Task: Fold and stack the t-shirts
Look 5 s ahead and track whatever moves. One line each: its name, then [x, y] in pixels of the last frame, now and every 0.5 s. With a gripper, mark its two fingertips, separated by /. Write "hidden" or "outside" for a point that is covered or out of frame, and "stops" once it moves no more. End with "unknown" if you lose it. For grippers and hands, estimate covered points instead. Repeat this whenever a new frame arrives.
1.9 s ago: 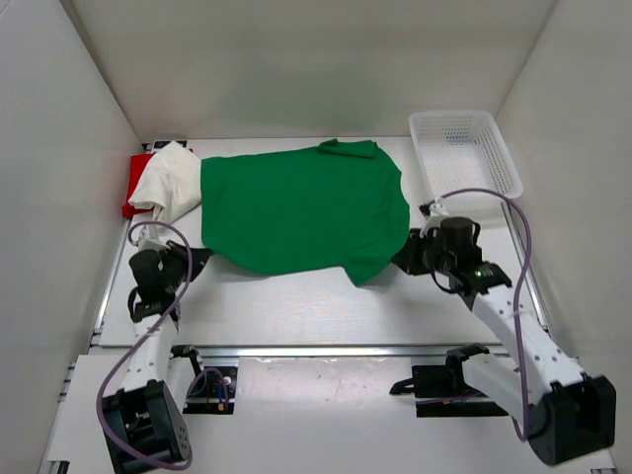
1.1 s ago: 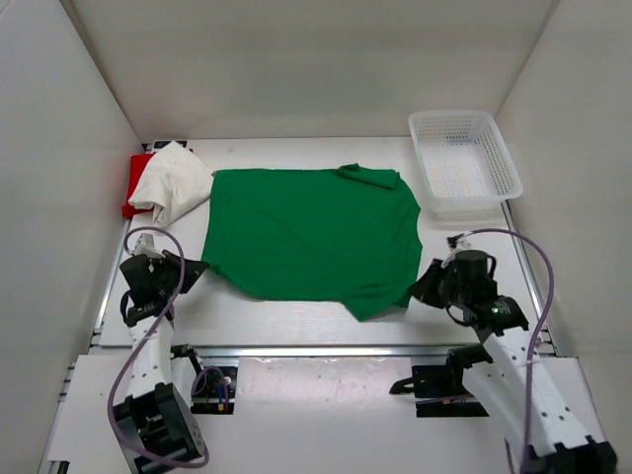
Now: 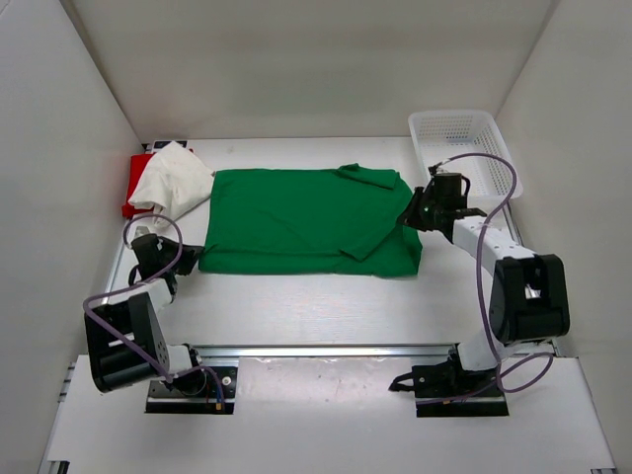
green t-shirt: [314, 221] [314, 220] [314, 219] [314, 219] [314, 219] [314, 219] [314, 219] [314, 219] [316, 229] [319, 240] [322, 244]
robot's left gripper: [201, 247]/[201, 247] [202, 236]/[202, 236] [198, 241]/[203, 229] [203, 265]/[209, 255] [212, 269]/[214, 265] [212, 263]/[212, 263] [207, 260]/[207, 260] [263, 231]/[263, 231] [248, 262]/[248, 262] [245, 287]/[245, 287] [262, 245]/[262, 245]
robot's right gripper: [399, 219]/[401, 220] [401, 219]/[403, 220] [401, 214]/[404, 215] [397, 231]/[399, 231] [410, 260]/[421, 265] [416, 262]/[418, 263] [413, 260]/[423, 265] [385, 243]/[387, 244] [380, 264]/[382, 264] [381, 295]/[386, 296] [369, 290]/[376, 291]

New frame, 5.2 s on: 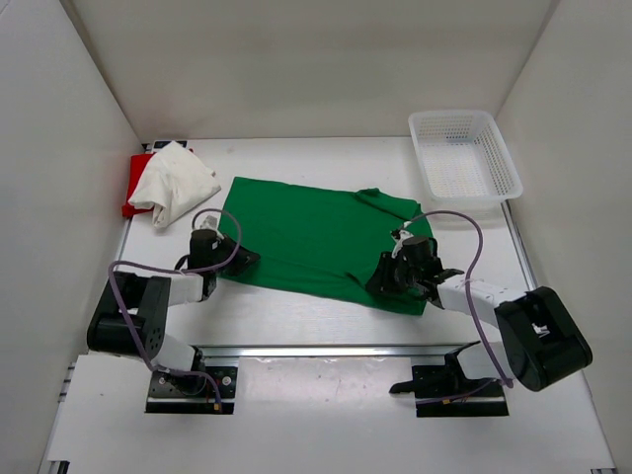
robot's left gripper: [258, 256]/[258, 256] [244, 271]/[244, 271] [239, 263]/[239, 263] [247, 262]/[247, 262] [244, 261]/[244, 261] [244, 267]/[244, 267] [245, 263]/[245, 263] [245, 263]/[245, 263] [245, 265]/[245, 265] [269, 257]/[269, 257] [248, 275]/[248, 275]
robot's right gripper: [366, 285]/[371, 286] [362, 262]/[365, 263] [351, 247]/[354, 247] [364, 275]/[372, 275] [362, 277]/[367, 277] [353, 248]/[357, 248] [358, 276]/[366, 276] [360, 270]/[363, 270] [345, 240]/[351, 238] [357, 267]/[359, 266] [351, 281]/[353, 281]

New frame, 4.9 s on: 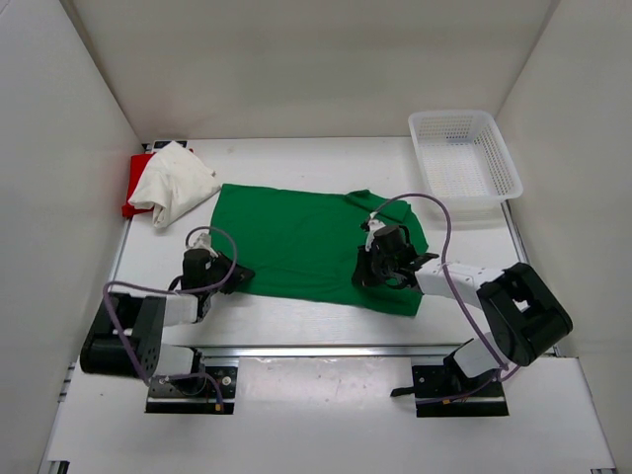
robot's left gripper: [252, 271]/[252, 271] [248, 285]/[248, 285] [267, 239]/[267, 239] [272, 236]/[273, 235] [274, 231]/[274, 231] [267, 220]/[267, 220] [242, 191]/[242, 190] [224, 181]/[228, 179] [224, 183]/[230, 180] [224, 188]/[231, 185] [228, 184]/[233, 182]
robot's right gripper: [352, 279]/[354, 279] [350, 283]/[353, 282] [399, 218]/[403, 219] [403, 202]/[409, 204] [402, 200]/[411, 202] [404, 203]/[407, 204] [399, 193]/[402, 194] [394, 208]/[396, 208] [390, 212]/[392, 213] stops

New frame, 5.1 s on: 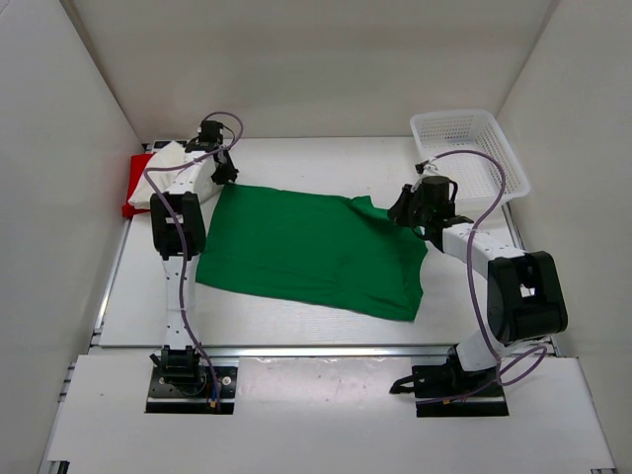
green t-shirt: [312, 249] [312, 249] [312, 249] [312, 249] [312, 249] [312, 249] [312, 250] [310, 254] [311, 260] [312, 266] [312, 268]
robot's left gripper: [230, 182]/[233, 181] [227, 183]/[234, 180] [223, 189]/[233, 184] [221, 180]/[231, 174] [223, 184]/[233, 180] [226, 186]/[232, 183] [229, 185]/[229, 185] [229, 186]/[229, 186] [213, 200]/[213, 200] [208, 213]/[208, 213] [190, 214]/[192, 211]
robot's right gripper: [389, 212]/[391, 212] [390, 208]/[392, 208] [389, 208]/[392, 209] [389, 209]/[391, 210] [388, 209]/[390, 209] [387, 213]/[389, 214] [388, 213]/[390, 213] [392, 224]/[394, 224] [400, 262]/[402, 262] [402, 283]/[404, 283] [397, 298]/[399, 299]

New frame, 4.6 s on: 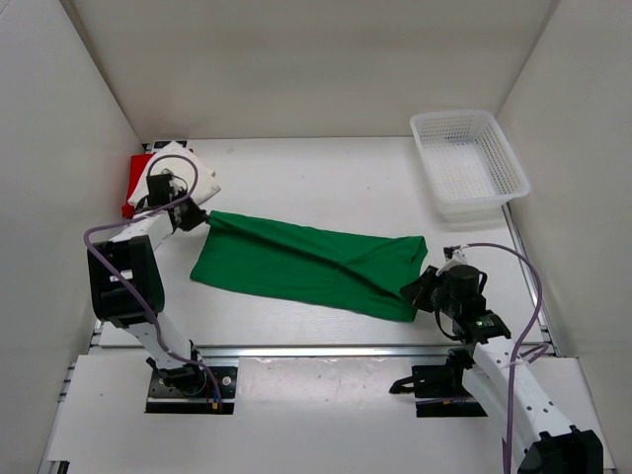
robot's left gripper: [206, 217]/[206, 217] [188, 211]/[190, 208] [256, 209]/[258, 208] [291, 242]/[292, 242] [294, 252]/[295, 252] stops
robot's right gripper: [401, 289]/[403, 290] [396, 298]/[400, 300] [390, 274]/[392, 274] [369, 258]/[371, 259] [362, 264]/[363, 264] [341, 293]/[342, 293] [354, 283]/[362, 281] [352, 285]/[360, 283] [353, 282]/[355, 281] [337, 288]/[339, 287] [327, 294]/[333, 292]

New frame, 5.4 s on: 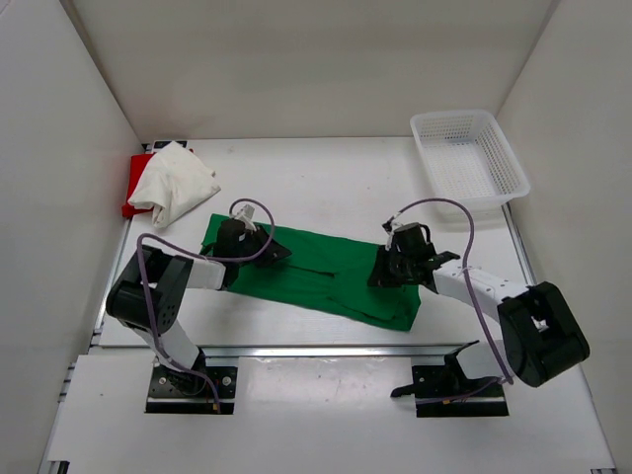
green t-shirt: [309, 272] [290, 246] [283, 230] [281, 226] [280, 226] [279, 226] [279, 225] [279, 225] [330, 232] [344, 234] [344, 234]
robot's left gripper: [289, 252]/[290, 251] [268, 257]/[269, 256] [270, 257]/[274, 255] [276, 267]/[276, 267] [284, 270]/[284, 270] [287, 263]/[287, 263] [285, 253]/[285, 253] [278, 248]/[278, 248] [289, 272]/[290, 272] [280, 305]/[289, 306] [293, 312]/[299, 313]
robot's right gripper: [368, 283]/[370, 283] [354, 243]/[356, 243] [333, 166]/[334, 167] [335, 186]/[337, 186] [377, 242]/[379, 242] [370, 198]/[372, 198] [314, 262]/[320, 262] [287, 255]/[291, 256] [371, 247]/[375, 249] [375, 295]/[385, 297] [371, 319]/[377, 320]

